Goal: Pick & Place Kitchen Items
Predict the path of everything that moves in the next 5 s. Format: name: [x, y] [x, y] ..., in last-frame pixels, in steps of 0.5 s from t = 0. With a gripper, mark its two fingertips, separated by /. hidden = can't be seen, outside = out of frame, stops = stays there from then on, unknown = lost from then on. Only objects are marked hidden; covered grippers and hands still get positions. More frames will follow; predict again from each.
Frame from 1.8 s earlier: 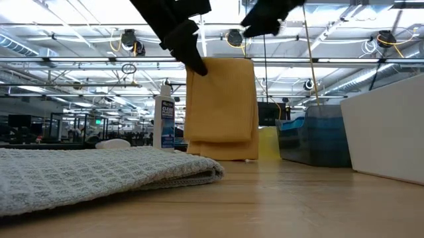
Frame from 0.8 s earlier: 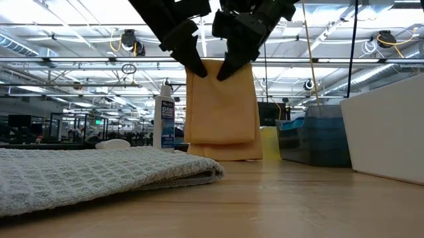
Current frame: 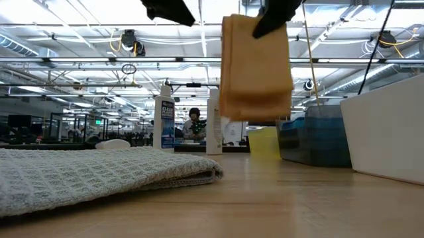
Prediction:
folded orange cloth: [256, 69] [278, 76] [295, 85] [309, 77] [294, 103] [285, 115] [280, 127] [280, 140] stops
robot's right gripper: [255, 40]/[255, 40] [275, 48]/[275, 48] [293, 60]/[293, 60] [300, 47]/[300, 47] [286, 85]/[286, 85] [278, 102]/[278, 102] [280, 114]/[280, 114] [292, 131]/[292, 131] [284, 107]/[286, 102] [290, 115]/[291, 115] [301, 142]/[301, 142]

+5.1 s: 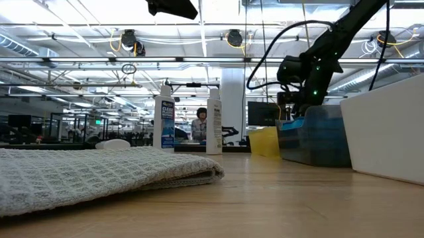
grey waffle towel: [93, 176] [93, 176] [93, 176] [93, 176] [93, 176] [93, 176] [93, 176] [95, 172] [99, 167] stops
robot's left gripper: [195, 16]/[197, 13] [195, 17]/[197, 15] [195, 19]/[197, 17] [195, 19]/[197, 17] [195, 19]/[197, 16] [193, 19]/[192, 13] [127, 107]/[116, 103] [112, 175]/[99, 172] [136, 143]/[130, 141] [177, 109]/[175, 104] [182, 125]/[172, 106]
robot's right gripper: [301, 141]/[301, 141] [291, 109]/[291, 109] [300, 137]/[301, 137] [295, 131]/[295, 131] [281, 117]/[281, 117] [266, 80]/[266, 80] [280, 51]/[280, 51] [281, 47]/[281, 47] stops

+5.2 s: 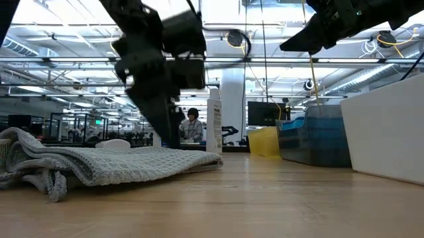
grey waffle towel: [101, 165] [98, 166] [119, 158] [169, 136] [196, 116] [196, 116] [201, 113] [219, 93] [246, 53] [277, 66] [283, 90]
robot's left gripper: [179, 149]/[168, 136] [156, 175]/[144, 161] [153, 173]/[152, 173] [191, 89]/[191, 89] [197, 72]/[197, 72] [197, 72]/[197, 72] [198, 72]/[198, 72] [200, 56]/[200, 55] [191, 14]/[192, 10] [193, 18]/[194, 15] [194, 17]/[195, 14]
robot's right gripper: [281, 47]/[281, 47] [281, 47]/[281, 47] [282, 47]/[282, 47] [280, 47]/[280, 47] [258, 19]/[256, 31] [219, 57]/[217, 68] [214, 91]/[212, 95] [225, 68]/[225, 68] [253, 28]/[253, 28] [281, 42]/[281, 42] [287, 66]/[287, 66]

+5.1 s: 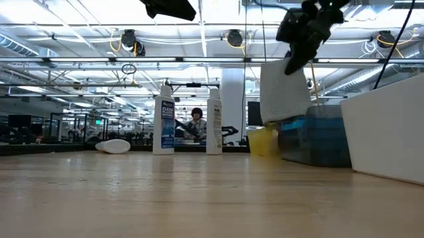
grey waffle towel: [284, 95] [284, 120] [281, 132] [279, 135] stops
robot's left gripper: [194, 17]/[195, 14] [194, 17]/[195, 13] [194, 17]/[195, 13] [194, 17]/[195, 13] [195, 16]/[197, 12] [196, 18]/[197, 14] [196, 18]/[197, 15] [140, 61]/[144, 60] [119, 111]/[124, 111] [118, 134]/[123, 135] [121, 149]/[126, 149]
robot's right gripper: [286, 72]/[286, 72] [286, 103]/[286, 103] [287, 123]/[287, 123] [292, 121]/[293, 116] [281, 100]/[285, 98] [289, 133]/[289, 133] [284, 110]/[284, 110] [285, 63]/[285, 64] [283, 57]/[283, 57] [283, 59]/[283, 59] [285, 64]/[285, 64]

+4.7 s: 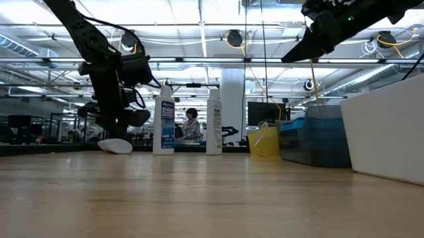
white cleaner bottle: [115, 146] [115, 147] [98, 147] [91, 146] [111, 119] [146, 76] [181, 32] [210, 31] [220, 47] [221, 50] [222, 52]
robot's left gripper: [117, 140]/[122, 141] [114, 142]/[118, 142] [103, 117]/[111, 115] [81, 138]/[109, 142] [77, 154]/[96, 161] [87, 137]/[93, 138] [175, 62]/[177, 55] [223, 42]/[223, 35] [232, 68]/[234, 61] stops
robot's right gripper: [284, 59]/[284, 59] [285, 64]/[285, 64] [285, 64]/[285, 64] [285, 64]/[285, 64] [285, 64]/[285, 64] [285, 64]/[285, 64] [283, 62]/[283, 62] [276, 28]/[275, 31] [267, 4]/[257, 24] [242, 8]/[235, 25] [239, 13]/[237, 20]

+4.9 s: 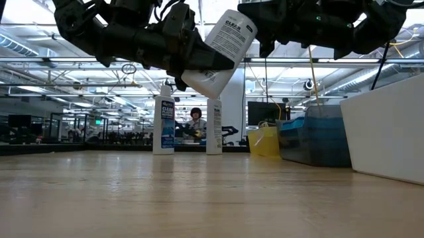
white cleaner bottle: [221, 51] [227, 54] [257, 46] [314, 32] [352, 43] [374, 70] [382, 83] [379, 85] [375, 88] [372, 89] [372, 89]
robot's left gripper: [231, 70]/[233, 64] [227, 80]/[233, 65] [204, 61]/[206, 42] [187, 82]/[199, 73] [186, 86]/[200, 73] [186, 86]/[200, 72] [186, 86]/[200, 72] [188, 82]/[202, 67] [180, 92]/[197, 78] [144, 124]/[160, 122] [142, 134]/[160, 130]
robot's right gripper: [239, 13]/[237, 20] [239, 17]/[237, 23] [266, 7]/[262, 13] outside outside [382, 7]/[369, 14] [380, 24]/[360, 34] outside outside outside outside

